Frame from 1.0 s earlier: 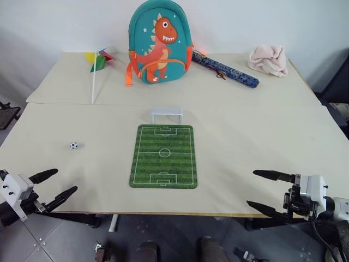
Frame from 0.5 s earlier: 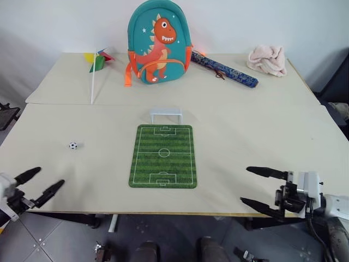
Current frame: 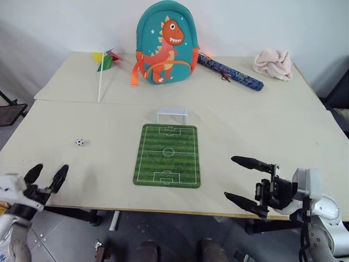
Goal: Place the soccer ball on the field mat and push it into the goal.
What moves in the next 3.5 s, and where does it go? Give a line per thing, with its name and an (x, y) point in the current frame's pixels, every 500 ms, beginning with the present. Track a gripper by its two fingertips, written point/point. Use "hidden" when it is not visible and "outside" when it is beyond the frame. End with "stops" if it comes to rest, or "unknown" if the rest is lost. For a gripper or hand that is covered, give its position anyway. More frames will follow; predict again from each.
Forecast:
small soccer ball: (80, 142) (78, 143) (76, 144) (74, 145) (139, 163) (165, 174) stops
left gripper: (42, 164)/(68, 165) (57, 150)/(78, 152) (66, 145)/(81, 147) (75, 141)/(83, 142) (145, 159)/(147, 166) (174, 170)/(173, 180) (174, 167)/(173, 180) (173, 164)/(173, 180)
right gripper: (231, 158)/(224, 193) (230, 162)/(224, 195) (230, 162)/(223, 195) (230, 163)/(221, 195) (240, 182)/(239, 221) (244, 188)/(246, 229) (244, 187)/(244, 226) (243, 186)/(242, 223)

